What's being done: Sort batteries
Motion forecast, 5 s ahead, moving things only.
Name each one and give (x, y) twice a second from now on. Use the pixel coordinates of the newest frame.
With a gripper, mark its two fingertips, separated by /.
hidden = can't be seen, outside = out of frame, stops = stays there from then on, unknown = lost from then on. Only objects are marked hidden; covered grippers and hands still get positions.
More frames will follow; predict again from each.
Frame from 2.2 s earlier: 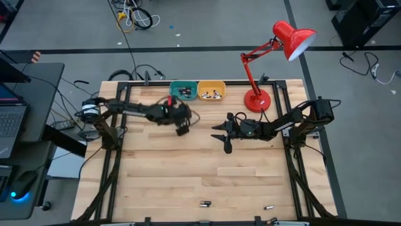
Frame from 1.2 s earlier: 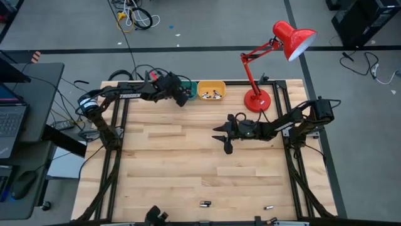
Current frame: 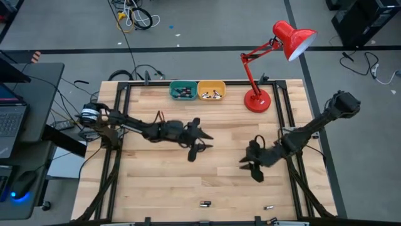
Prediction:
black battery: (206, 203) (206, 203) (206, 203) (206, 203) (206, 202) (206, 199) (207, 194) (209, 189) (211, 187) (212, 192) (213, 197)
robot's left gripper: (214, 139)/(213, 146) (205, 169)/(203, 176) (202, 196)/(199, 203) (205, 198)/(203, 206) (204, 197)/(202, 204) (206, 191)/(205, 198) (205, 190)/(204, 198) (206, 184)/(205, 191) (207, 185)/(207, 185) (207, 180)/(206, 187) (206, 188)/(204, 197)
robot's right gripper: (240, 168)/(240, 163) (250, 187)/(250, 182) (242, 184)/(243, 178) (229, 203)/(227, 197) (228, 209)/(225, 203) (222, 208)/(220, 204) (221, 207)/(219, 203) (221, 207)/(219, 202) (221, 206)/(219, 202) (220, 204)/(218, 200) (216, 190)/(215, 186)

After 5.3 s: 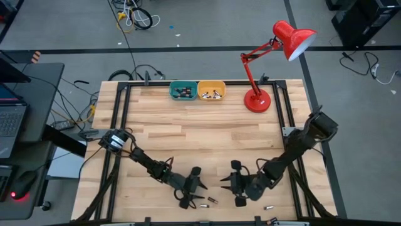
black battery: (213, 200) (213, 201) (213, 201) (213, 201) (213, 199) (212, 176) hidden hidden (178, 92) hidden (178, 92)
robot's left gripper: (207, 190)/(205, 198) (211, 193)/(208, 202) (213, 195)/(209, 204) (214, 197)/(210, 205) (213, 198)/(212, 200) (215, 179)/(215, 182) (201, 116)/(202, 118) (180, 88)/(181, 89) (174, 89)/(177, 91) (181, 92)/(183, 96) (195, 114)/(197, 118)
robot's right gripper: (221, 187)/(221, 182) (224, 191)/(224, 186) (225, 192)/(225, 187) (225, 192)/(225, 187) (225, 192)/(225, 187) (228, 190)/(228, 185) (231, 176)/(231, 172) (227, 168)/(227, 164) (222, 156)/(223, 152) (222, 156)/(223, 152) (220, 162)/(220, 158)

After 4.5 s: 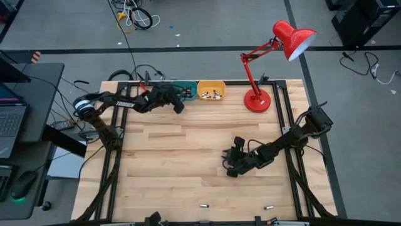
robot's left gripper: (181, 92)/(183, 96) (195, 114)/(197, 118) (198, 159)/(197, 164) (193, 192)/(191, 198) (196, 203)/(194, 209) (201, 206)/(195, 218) (204, 202)/(201, 213) (205, 197)/(203, 207) (203, 199)/(202, 204) (203, 200)/(203, 203) (206, 202)/(204, 207)
robot's right gripper: (222, 156)/(223, 152) (220, 162)/(220, 158) (217, 173)/(218, 168) (218, 180)/(219, 176) (220, 190)/(220, 185) (213, 200)/(214, 195) (213, 200)/(214, 195) (213, 202)/(214, 197) stops

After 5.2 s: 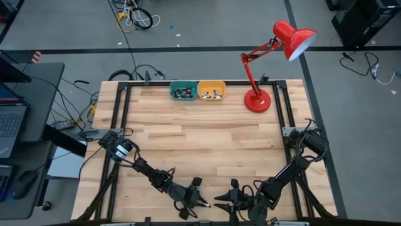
silver battery: (207, 205) (211, 190) (215, 149) (208, 102) hidden hidden hidden (204, 92) stops
robot's left gripper: (206, 204)/(205, 206) (212, 189)/(212, 191) (214, 150)/(214, 152) (208, 98)/(209, 100) (212, 87)/(213, 89) (209, 87)/(212, 93) (218, 115)/(219, 123) (216, 141)/(216, 150) (213, 143)/(214, 152) stops
robot's right gripper: (214, 204)/(214, 199) (214, 192)/(215, 187) (223, 167)/(225, 163) (235, 161)/(238, 158) (240, 161)/(243, 158) (248, 170)/(249, 167) (259, 189)/(259, 184) (265, 205)/(264, 201) (266, 209)/(266, 205) (269, 211)/(269, 206) (266, 203)/(266, 202)

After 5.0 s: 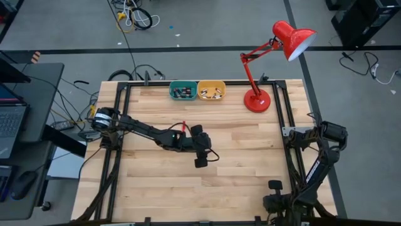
robot's left gripper: (211, 142)/(212, 150) (200, 142)/(201, 151) (193, 138)/(195, 147) (186, 144)/(188, 152) (186, 146)/(188, 154) (186, 145)/(189, 153) (189, 147)/(191, 155) (191, 150)/(192, 160) (208, 166)/(207, 175) (213, 176)/(212, 185) (213, 175)/(212, 184)
robot's right gripper: (266, 203)/(266, 202) (248, 182)/(248, 182) (228, 146)/(229, 145) (213, 113)/(213, 112) (213, 88)/(213, 87) (213, 89)/(217, 84) (223, 116)/(225, 110) (241, 164)/(239, 157) (246, 207)/(244, 199) outside/(264, 224) outside/(273, 218)

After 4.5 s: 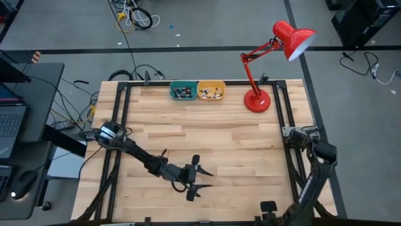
black battery: hidden hidden hidden hidden (237, 188) (231, 184) (222, 178) (214, 174) (215, 172) (219, 136) (207, 94)
robot's left gripper: (213, 176)/(212, 185) (213, 175)/(212, 184) (212, 174)/(212, 184) (212, 174)/(212, 184) (213, 173)/(212, 183) (214, 174)/(213, 184) (217, 168)/(216, 178) (218, 173)/(217, 179) (218, 169)/(217, 172) (220, 136)/(221, 139) (208, 90)/(209, 92)
robot's right gripper: outside/(264, 224) outside/(273, 218) (274, 225)/(272, 216) (271, 219)/(271, 218) (248, 199)/(248, 198) (228, 175)/(229, 173) (217, 175)/(217, 173) (214, 175)/(215, 173) (213, 175)/(215, 172) (221, 160)/(229, 151) (233, 137)/(244, 130)

